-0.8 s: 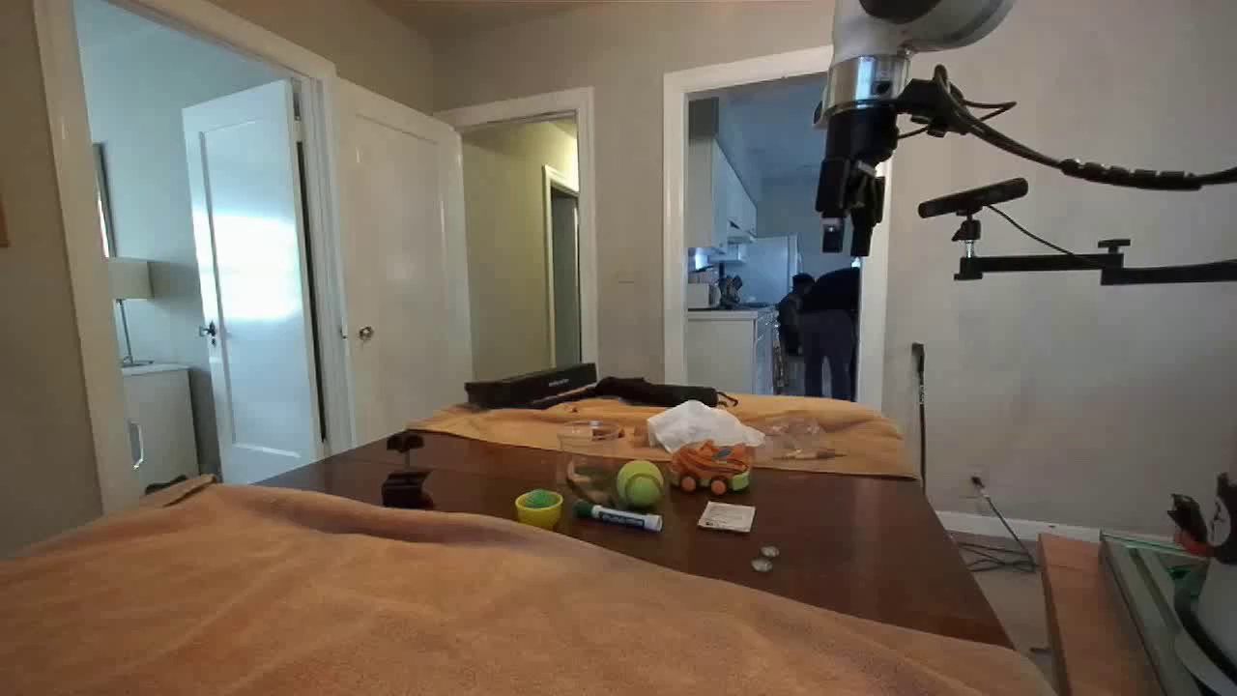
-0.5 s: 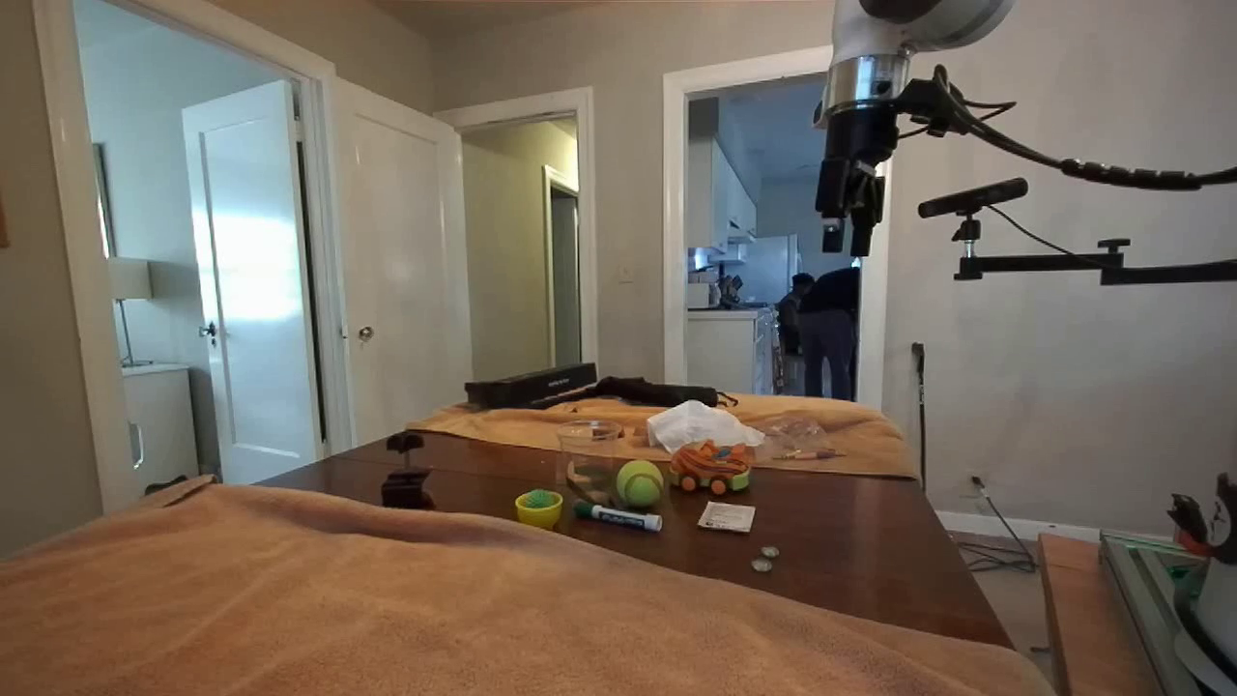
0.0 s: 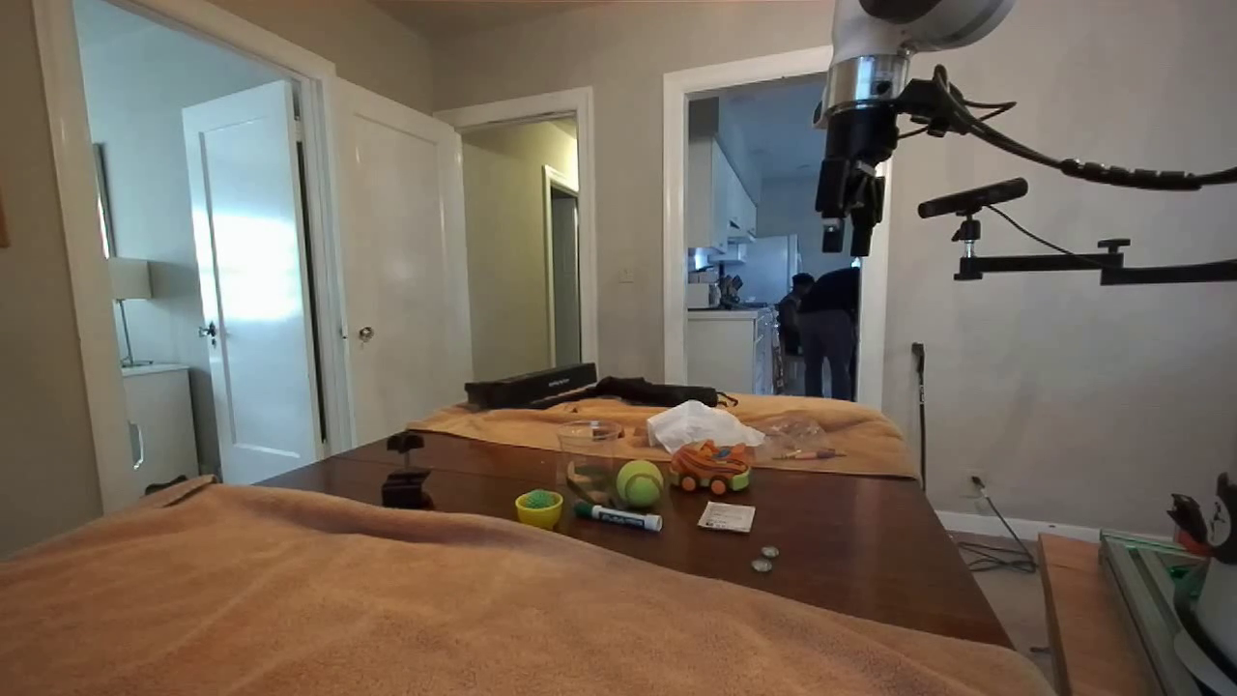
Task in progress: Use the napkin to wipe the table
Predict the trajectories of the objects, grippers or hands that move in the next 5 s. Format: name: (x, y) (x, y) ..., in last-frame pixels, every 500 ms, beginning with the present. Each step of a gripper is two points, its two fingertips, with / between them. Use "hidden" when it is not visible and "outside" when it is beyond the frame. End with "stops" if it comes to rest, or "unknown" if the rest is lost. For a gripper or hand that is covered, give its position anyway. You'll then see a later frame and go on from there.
white paper napkin: (702, 427) (702, 427) (702, 427) (702, 427) (702, 427) (702, 427) (702, 427) (701, 430) (700, 433) (721, 418) (758, 389)
gripper: (859, 256)/(833, 253) (811, 291)/(774, 288) (752, 331)/(713, 331) (721, 361)/(679, 361) (719, 374)/(673, 371) (731, 393)/(684, 390) (733, 410)/(685, 408) (727, 422)/(680, 422) (718, 443)/(684, 445) (699, 431)/(690, 432) (761, 383)/(759, 383)

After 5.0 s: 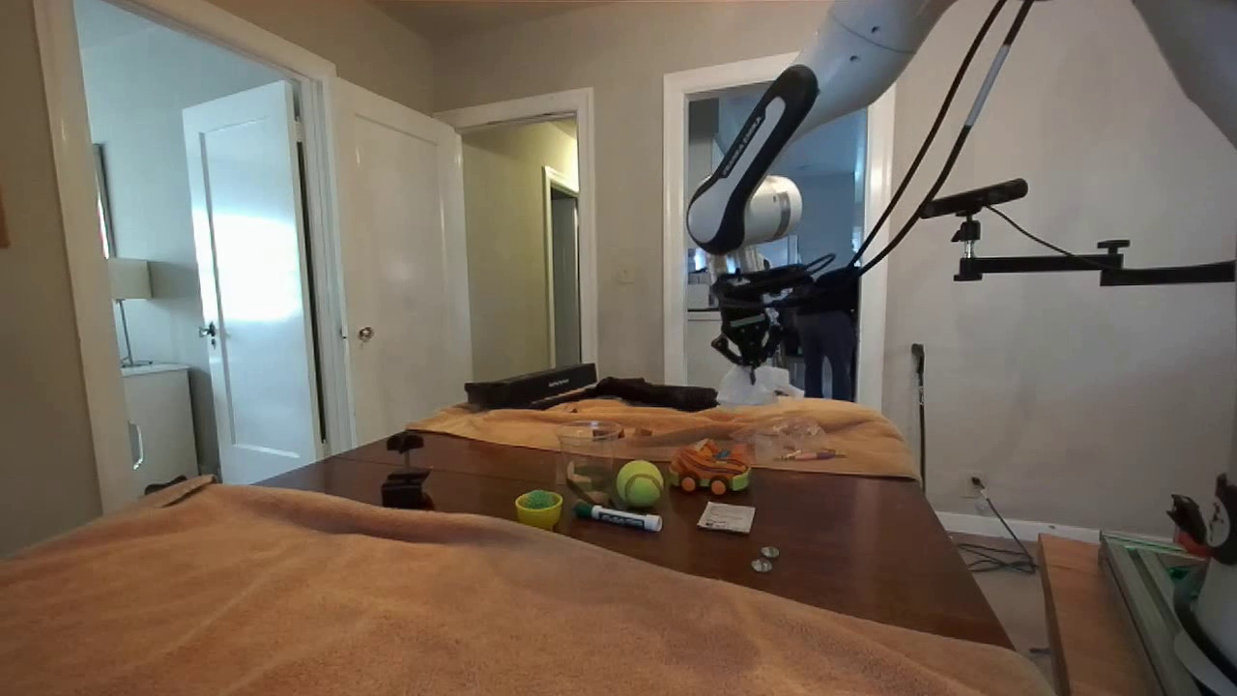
white paper napkin: (758, 389) (840, 370) (883, 418) (939, 458) (904, 476) (871, 489) (839, 482) (827, 478) (822, 478) (817, 479) (812, 478)
gripper: (761, 383)/(759, 383) (856, 349)/(854, 350) (883, 412)/(882, 412) (944, 451)/(943, 452) (921, 478)/(920, 479) (868, 495)/(867, 495) (835, 484)/(834, 485) (821, 481)/(820, 482) (813, 479)/(812, 480) (819, 473)/(805, 482) (828, 412)/(796, 427)

